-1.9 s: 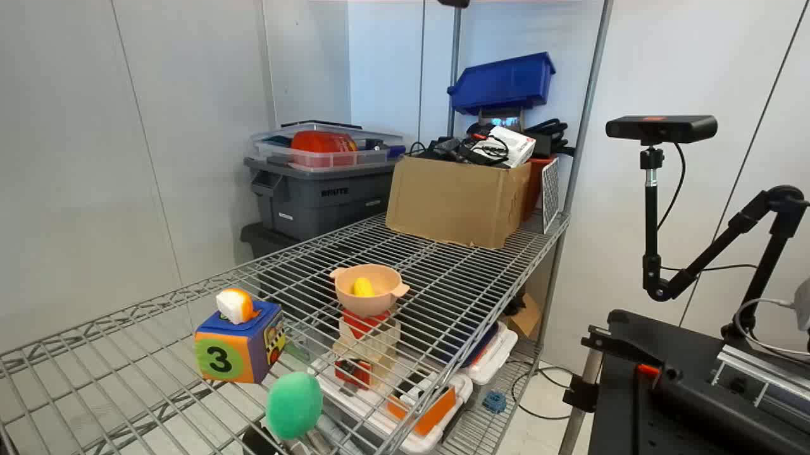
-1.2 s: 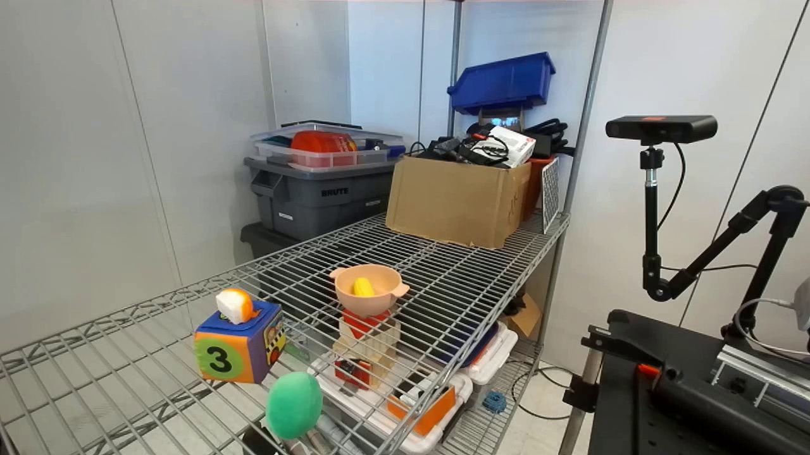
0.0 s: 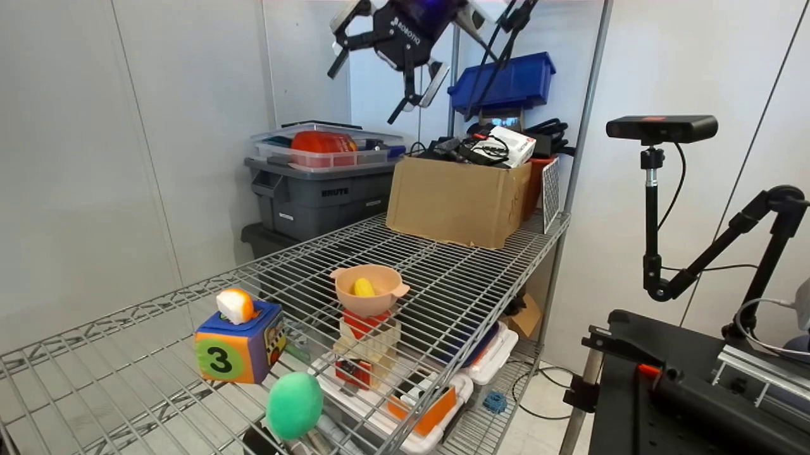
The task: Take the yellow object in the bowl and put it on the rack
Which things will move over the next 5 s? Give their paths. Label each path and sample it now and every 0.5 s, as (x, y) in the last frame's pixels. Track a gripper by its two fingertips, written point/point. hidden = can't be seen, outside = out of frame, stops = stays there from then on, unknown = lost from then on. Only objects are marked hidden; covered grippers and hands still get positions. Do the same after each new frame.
gripper: (386, 124)/(332, 83) (349, 179)/(310, 151) (370, 236)/(335, 218) (387, 262)/(350, 248) (391, 280)/(351, 270) (399, 277)/(357, 270) (389, 266)/(347, 263) (386, 278)/(350, 272) (383, 279)/(347, 273) (369, 278)/(333, 274) (360, 284)/(342, 282)

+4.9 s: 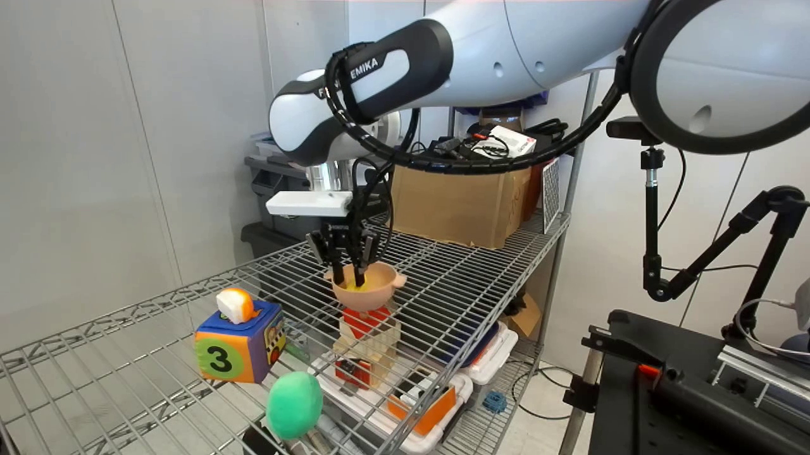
yellow toy corn: (353, 286) (355, 285) (357, 284) (357, 284) (357, 284) (362, 287) (369, 289) (366, 282) (343, 256) (317, 267) (311, 283)
gripper: (361, 284)/(341, 282) (350, 278)/(349, 278) (352, 265)/(343, 264) (377, 277)/(345, 277) (385, 280)/(345, 281) (393, 286)/(352, 288) (385, 294)/(362, 295) (375, 289)/(363, 290) (352, 256)/(339, 256) (323, 265)/(308, 265) (319, 285)/(303, 286)

